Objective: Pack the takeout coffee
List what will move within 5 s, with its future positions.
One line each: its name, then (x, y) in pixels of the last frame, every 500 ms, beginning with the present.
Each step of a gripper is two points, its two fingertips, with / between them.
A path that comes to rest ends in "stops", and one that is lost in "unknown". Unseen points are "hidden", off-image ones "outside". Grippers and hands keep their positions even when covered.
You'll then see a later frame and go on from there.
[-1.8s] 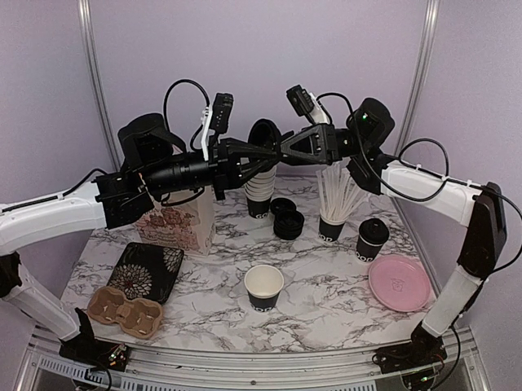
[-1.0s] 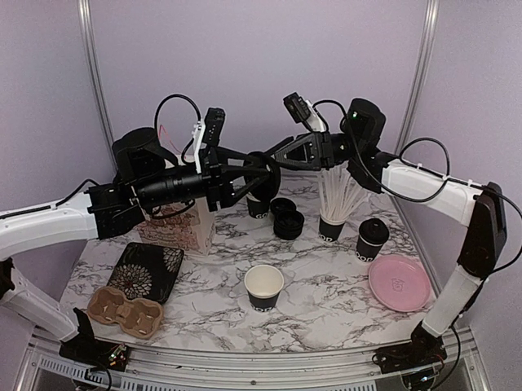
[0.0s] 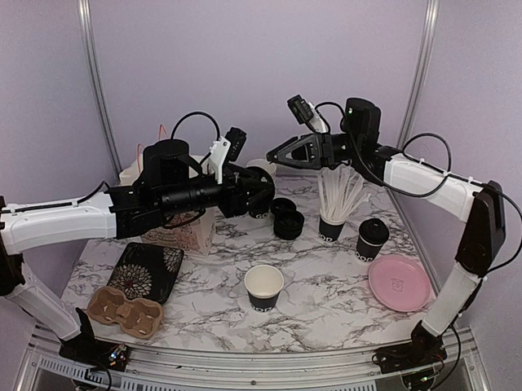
black plastic cup lid: (258, 188) (259, 186) (260, 185) (248, 226) (219, 274) (200, 283) (200, 284) (200, 284) (201, 284) (205, 273) (223, 271)
robot's left gripper: (258, 176)/(271, 187) (258, 173)/(269, 184) (260, 175)/(270, 186) (263, 178)/(272, 189) (264, 178)/(276, 190) (202, 212)/(228, 225) (182, 257)/(207, 277) (185, 268)/(209, 288) (191, 275)/(209, 290) (192, 274)/(209, 288) (232, 247)/(249, 263)
robot's right gripper: (279, 156)/(270, 157) (292, 170)/(289, 169) (283, 189)/(268, 194) (274, 189)/(262, 195) (272, 187)/(262, 191) (293, 186)/(293, 178) (305, 197)/(307, 179) (306, 199)/(307, 181) stops

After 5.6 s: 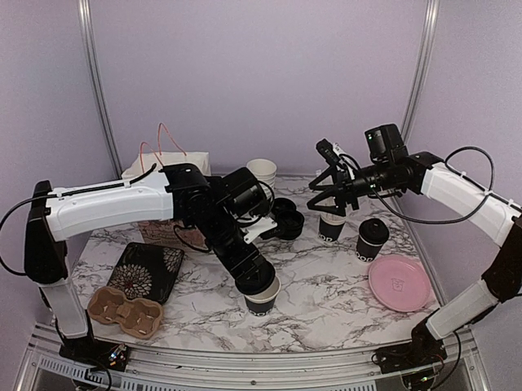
black plastic cup lid: (255, 278) (258, 279) (263, 283) (266, 288) (264, 289) (265, 291) (266, 293) (263, 295) (263, 295) (260, 295) (258, 294)
black paper coffee cup: (260, 292) (260, 292) (263, 294) (265, 297) (264, 298) (265, 300) (266, 301) (263, 303) (263, 303) (260, 304) (257, 303)
robot's left gripper: (245, 266)/(260, 283) (249, 269)/(264, 286) (254, 274)/(269, 293) (258, 275)/(280, 304) (244, 256)/(272, 284) (237, 269)/(263, 282) (245, 280)/(266, 288) (246, 282)/(269, 291) (234, 273)/(260, 282) (231, 293)/(254, 299) (239, 295)/(259, 301)
robot's right gripper: (308, 206)/(310, 187) (309, 207)/(311, 189) (310, 217)/(313, 202) (312, 244)/(317, 234) (311, 272)/(313, 266) (294, 296)/(293, 294) (285, 297)/(284, 297) (280, 293)/(279, 291) (292, 300)/(291, 294) (282, 308)/(281, 305) (279, 306)/(278, 304)

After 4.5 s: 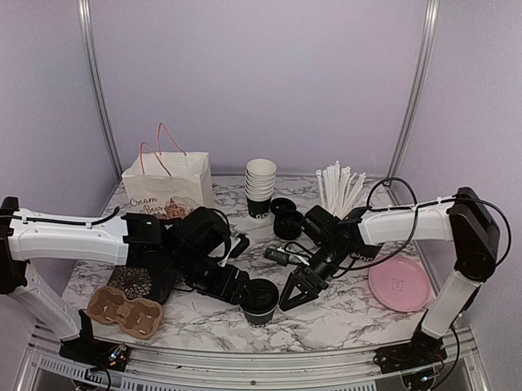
black plastic cup lid: (259, 295) (258, 294) (257, 292) (258, 286) (255, 283) (254, 283) (254, 282) (254, 282) (254, 282) (255, 281) (259, 278)
black paper coffee cup: (259, 304) (257, 303) (257, 301) (258, 296) (255, 293) (254, 292) (254, 292) (254, 292) (254, 292) (255, 291) (260, 288)
robot's left gripper: (231, 293)/(254, 299) (239, 295)/(259, 301) (241, 295)/(261, 300) (245, 290)/(260, 292) (235, 288)/(257, 293) (226, 267)/(248, 269) (223, 270)/(239, 268) (229, 275)/(243, 272) (238, 278)/(245, 275) (240, 282)/(245, 279) (237, 283)/(247, 279)
robot's right gripper: (282, 308)/(281, 305) (279, 306)/(278, 304) (275, 304)/(276, 305) (277, 295)/(279, 298) (274, 284)/(276, 284) (273, 278)/(275, 276) (272, 273)/(275, 271) (271, 275)/(274, 274) (268, 274)/(271, 275) (268, 275)/(270, 275) (268, 260)/(270, 259)

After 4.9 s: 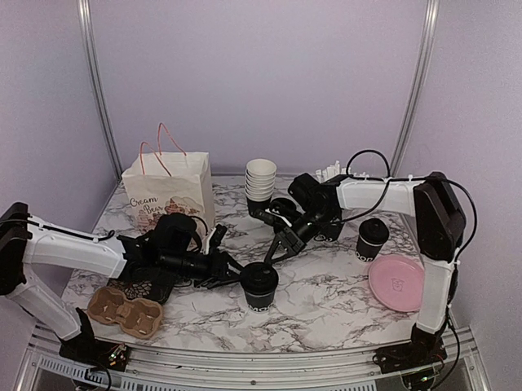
black plastic cup lid: (259, 278) (265, 279) (265, 279) (265, 279) (265, 278) (266, 277) (268, 274) (248, 243) (226, 239) (234, 242) (243, 242)
black paper coffee cup: (259, 288) (265, 288) (265, 288) (265, 288) (265, 288) (266, 287) (268, 284) (244, 260) (224, 257) (227, 257) (235, 258)
robot's left gripper: (238, 281)/(247, 277) (229, 283)/(245, 278) (231, 276)/(243, 271) (238, 281)/(247, 277) (242, 278)/(249, 275) (244, 285)/(248, 282) (247, 287)/(253, 285) (241, 292)/(253, 291) (209, 256)/(240, 258) (204, 273)/(232, 277) (216, 275)/(239, 280)
robot's right gripper: (268, 262)/(270, 262) (271, 259)/(274, 256) (282, 255)/(286, 250) (284, 272)/(287, 269) (281, 275)/(283, 274) (280, 277)/(283, 277) (279, 266)/(281, 266) (274, 253)/(277, 251) (275, 250)/(279, 245) (279, 243)/(282, 237) (281, 250)/(284, 243)

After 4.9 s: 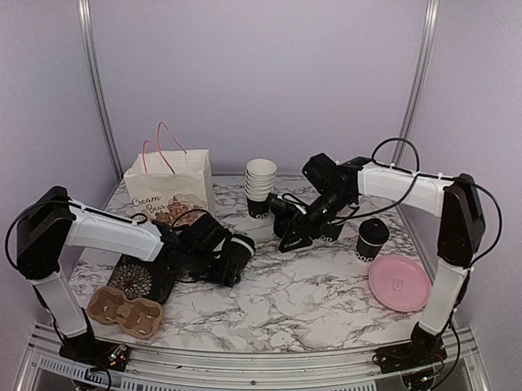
black plastic cup lid: (241, 242) (250, 242) (257, 243) (257, 247) (267, 249) (275, 251) (274, 253) (272, 256) (269, 258) (263, 260) (261, 261)
black paper coffee cup: (234, 258) (244, 259) (250, 259) (247, 264) (256, 266) (262, 268) stops
robot's left gripper: (216, 275)/(239, 280) (227, 274)/(250, 278) (240, 268)/(260, 270) (239, 271)/(255, 281) (253, 265)/(266, 281) (254, 268)/(267, 284) (255, 272)/(267, 289) (257, 267)/(273, 286) (256, 261)/(275, 283) (251, 263)/(271, 283) (235, 257)/(258, 273)
robot's right gripper: (281, 250)/(284, 243) (280, 254)/(283, 247) (280, 254)/(284, 246) (282, 241)/(288, 231) (280, 240)/(281, 235) (276, 246)/(277, 242) (275, 252)/(276, 246) (274, 257)/(276, 251) (272, 263)/(276, 254) (269, 259)/(275, 251) (281, 243)/(286, 238)

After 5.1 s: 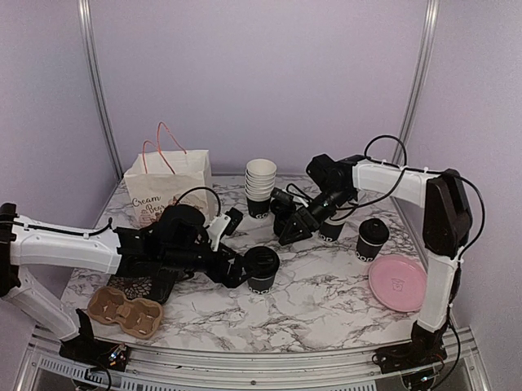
robot's left gripper: (235, 255)/(258, 269) (239, 249)/(264, 248) (233, 257)/(257, 255) (241, 261)/(259, 258) (248, 260)/(263, 257) (250, 258)/(263, 255) (249, 253)/(260, 249) (245, 251)/(258, 246) (245, 253)/(258, 249) (256, 256)/(266, 257) (263, 262)/(270, 265)
robot's right gripper: (281, 243)/(286, 238) (279, 267)/(282, 263) (275, 280)/(275, 274) (286, 257)/(288, 255) (278, 258)/(279, 259) (277, 259)/(278, 261) (275, 262)/(276, 263) (264, 265)/(267, 268) (265, 267)/(272, 263) (284, 247)/(289, 246) (289, 265)/(292, 266)

